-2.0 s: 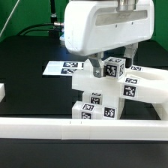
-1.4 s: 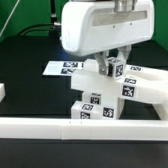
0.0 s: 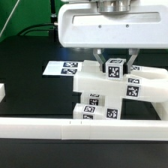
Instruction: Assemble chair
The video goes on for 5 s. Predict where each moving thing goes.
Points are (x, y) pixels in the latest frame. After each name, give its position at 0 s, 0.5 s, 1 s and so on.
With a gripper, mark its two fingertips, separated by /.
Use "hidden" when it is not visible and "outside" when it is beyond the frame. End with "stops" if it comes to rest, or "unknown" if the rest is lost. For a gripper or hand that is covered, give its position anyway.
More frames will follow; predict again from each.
white cube nut with markers: (115, 69) (117, 70) (119, 70) (119, 70) (119, 70) (119, 70) (120, 70) (121, 70) (123, 71) (125, 71) (125, 71)
white chair assembly: (124, 91) (125, 91) (125, 91) (125, 91) (125, 91) (125, 91) (126, 91) (127, 92) (128, 92) (130, 92) (130, 92)
gripper: (109, 72)/(123, 73) (113, 72)/(124, 74) (106, 71)/(137, 74) (103, 72)/(140, 72) (103, 72)/(136, 69) (110, 72)/(128, 70) (112, 72)/(128, 71) (113, 71)/(130, 72) (118, 71)/(130, 73) (115, 70)/(137, 73) (108, 70)/(145, 72)

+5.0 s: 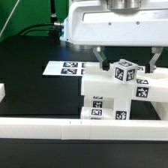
white cube nut with markers: (125, 71) (125, 71) (129, 72) (129, 72) (130, 72) (130, 72) (133, 72) stops
white chair assembly: (130, 92) (130, 92) (131, 92) (132, 92) (133, 92) (134, 92) (136, 93) stops
gripper: (108, 70)/(145, 72) (106, 73)/(141, 70) (119, 72)/(138, 70) (121, 71)/(137, 71) (122, 71)/(138, 72) (125, 71)/(139, 73) (127, 70)/(145, 73) (119, 70)/(154, 73) (116, 72)/(152, 70) (114, 72)/(142, 69) (122, 71)/(136, 70)

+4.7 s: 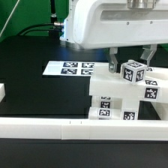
gripper: (118, 72)/(139, 69) (122, 71)/(137, 70) (124, 70)/(140, 71) (121, 70)/(146, 72) (116, 55)/(153, 56) (116, 56)/(153, 57) (123, 52)/(154, 51) (121, 53)/(152, 51) (123, 58)/(151, 56) (122, 63)/(148, 62) (122, 64)/(149, 63)

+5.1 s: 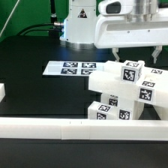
gripper: (123, 66)/(149, 65) (122, 69)/(148, 68) (122, 75)/(147, 74) (121, 77)/(146, 76) (117, 75)/(142, 75) (116, 78)/(140, 77) (115, 80)/(139, 80) (118, 82)/(134, 82) (122, 79)/(132, 79) (127, 53)/(138, 52) (124, 53)/(136, 52)

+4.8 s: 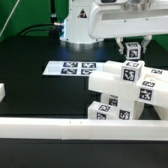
white cube nut with markers: (133, 51) (136, 50) (140, 50) (141, 52) (142, 55) (141, 58) stops
gripper: (127, 54)/(138, 53) (135, 50)/(148, 48) (133, 53)/(146, 52) (135, 55)/(147, 54) (134, 59)/(147, 57) (133, 62)/(146, 61) (133, 62)/(146, 61) (133, 62)/(146, 61) (134, 61)/(147, 62) (133, 60)/(149, 63) (127, 59)/(159, 62)

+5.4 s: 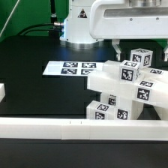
white cube nut with markers: (130, 71) (130, 71) (130, 71) (130, 71) (126, 69) (123, 69) stops
white cube nut with markers: (141, 58) (142, 58) (144, 59) (144, 59) (144, 59) (146, 59) (147, 59) (147, 59) stops
gripper: (125, 60)/(158, 60) (128, 62)/(156, 58) (136, 61)/(148, 60) (137, 61)/(151, 61) (138, 61)/(153, 62) (140, 60)/(152, 62) (132, 60)/(164, 62) (131, 60)/(164, 60) (135, 61)/(161, 59) (142, 61)/(153, 60) (141, 61)/(154, 60)

